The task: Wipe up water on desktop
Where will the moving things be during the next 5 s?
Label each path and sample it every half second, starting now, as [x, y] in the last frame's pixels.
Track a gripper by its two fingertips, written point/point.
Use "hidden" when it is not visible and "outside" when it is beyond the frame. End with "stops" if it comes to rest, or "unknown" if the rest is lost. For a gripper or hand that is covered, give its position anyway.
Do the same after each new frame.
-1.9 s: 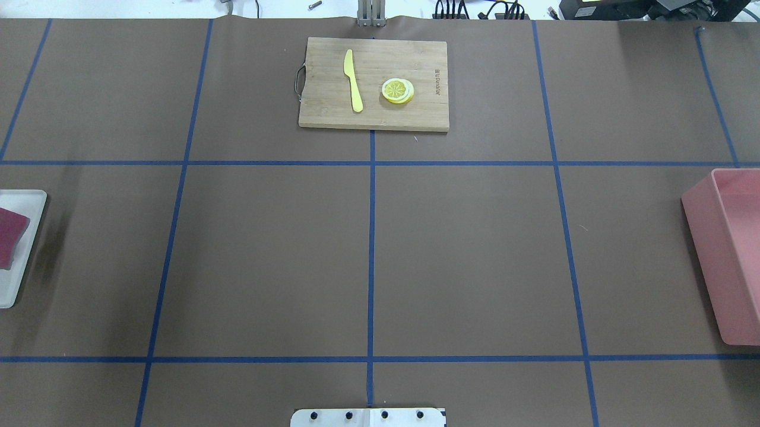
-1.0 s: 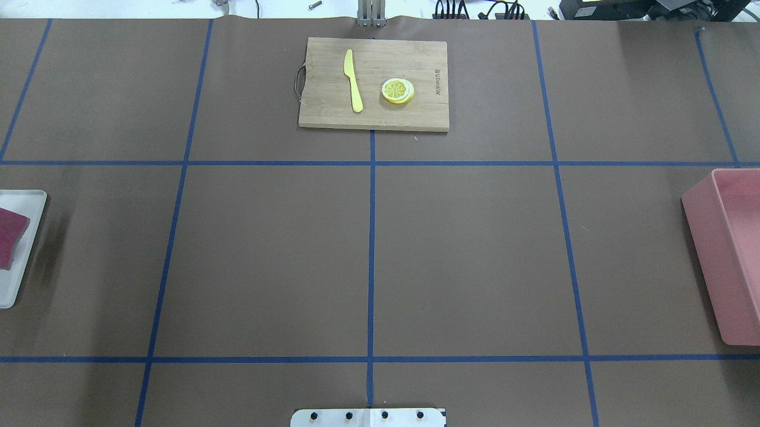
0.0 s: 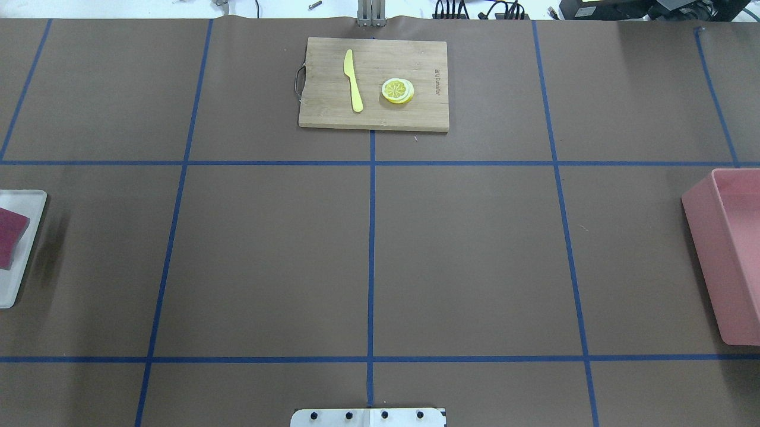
pink cloth: [8, 237] [8, 237] [8, 237] [8, 237] [8, 237] [8, 237] [8, 237] [9, 237] [11, 235] [8, 228] [15, 210]

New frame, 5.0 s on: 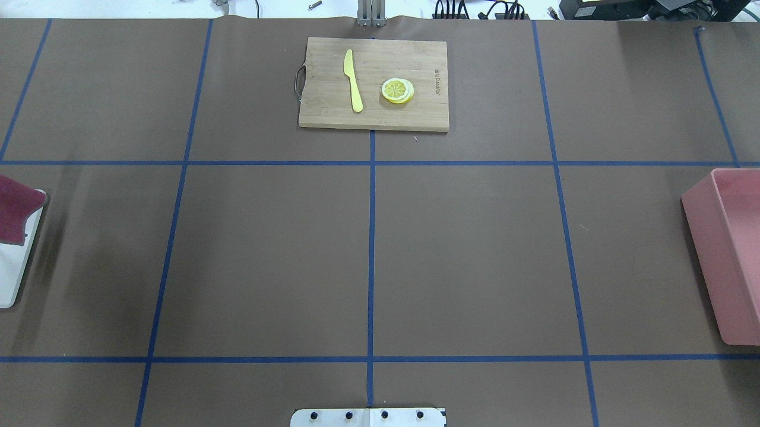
pink cloth: [15, 209] [157, 208] [298, 207] [403, 206] [455, 204] [467, 211] [476, 217] [474, 220] [473, 216] [470, 240] [486, 261]
robot's left gripper: outside [130, 154]/[132, 154] [312, 169]/[314, 167] [408, 187]/[410, 185] [446, 179]/[447, 177] [460, 190]/[462, 188] [469, 194]/[470, 192] [470, 195]/[471, 192] [447, 185]/[461, 165] [300, 135]/[336, 79] [177, 107]/[218, 65]
robot's right gripper: outside outside [653, 175]/[682, 152] [535, 194]/[565, 165] [472, 228]/[506, 194] [462, 228]/[498, 192] [459, 228]/[492, 196] [472, 218]/[479, 212] [477, 219]/[480, 217] [455, 255]/[458, 254] [429, 286]/[432, 286]

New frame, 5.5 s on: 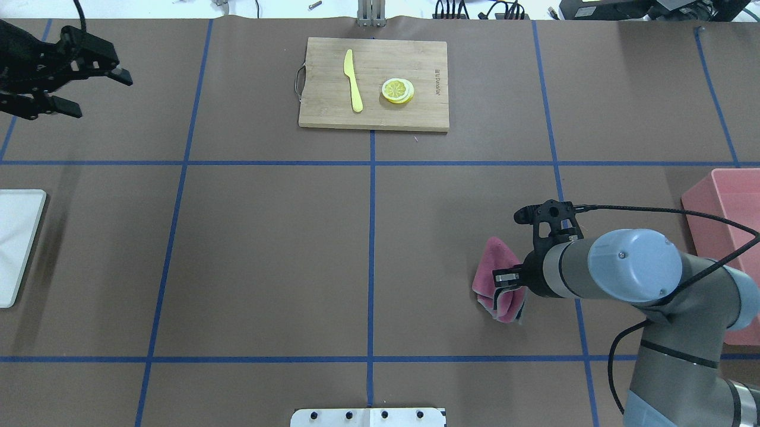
pink cloth: [500, 280] [485, 285] [445, 291] [451, 286] [496, 279] [500, 284] [512, 279] [562, 266] [674, 243] hidden hidden
robot's left gripper: [86, 110]/[131, 81] [0, 117]/[50, 99] outside/[20, 105] outside outside outside outside outside outside outside outside
robot's right gripper: [500, 277]/[503, 276] [490, 279]/[493, 279] [407, 291]/[410, 291] [461, 279]/[464, 278] [542, 262]/[545, 261] [475, 281]/[478, 281] [447, 278]/[451, 279] [584, 257]/[587, 257] outside outside outside

